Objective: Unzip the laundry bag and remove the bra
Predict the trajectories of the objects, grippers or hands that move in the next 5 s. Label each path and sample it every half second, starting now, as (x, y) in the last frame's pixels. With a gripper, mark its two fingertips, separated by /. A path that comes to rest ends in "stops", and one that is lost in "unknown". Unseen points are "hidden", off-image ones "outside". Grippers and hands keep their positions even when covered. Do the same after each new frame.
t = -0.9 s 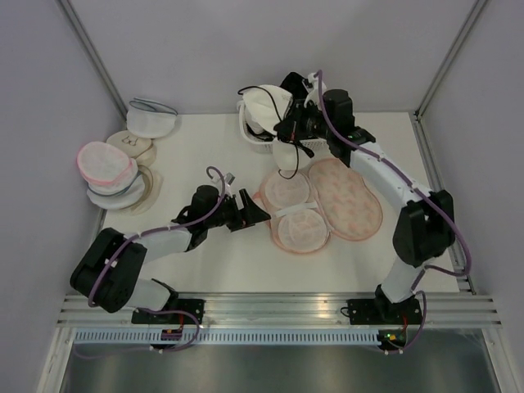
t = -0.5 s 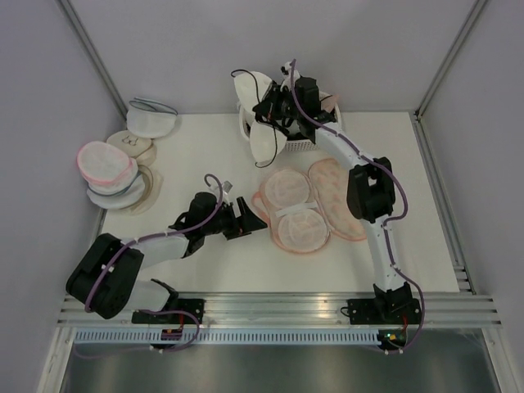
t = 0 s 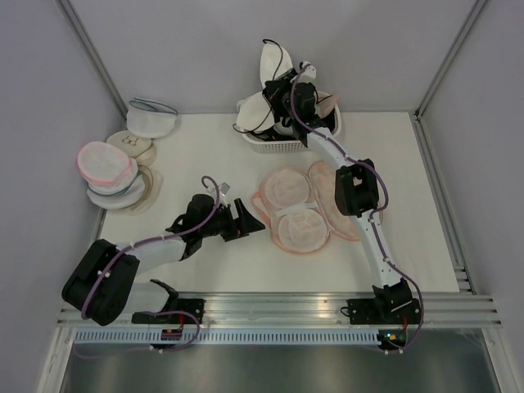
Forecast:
white bra with black straps: (266, 92) (274, 98) (273, 100) (277, 98) stops
pink patterned laundry bag: (318, 205) (318, 205) (318, 205) (318, 205) (318, 205) (318, 205) (318, 205) (312, 205) (296, 203) (279, 208) (278, 208)
robot's left gripper: (249, 232)/(264, 226) (249, 237)/(264, 231) (249, 236)/(264, 230) (249, 231)/(263, 225) (247, 229)/(261, 224) (242, 235)/(257, 230) (239, 236)/(255, 230) (239, 236)/(255, 231) (234, 234)/(250, 228) (230, 238)/(246, 231) (230, 238)/(245, 231)
robot's right gripper: (268, 83)/(268, 83) (293, 98)/(297, 100) (286, 72)/(308, 78) (308, 70)/(335, 78) (358, 174)/(384, 186) (378, 209)/(400, 225) (371, 223)/(380, 230) (370, 227)/(370, 227) (330, 198)/(330, 198) (273, 239)/(273, 239) (265, 228)/(280, 211)

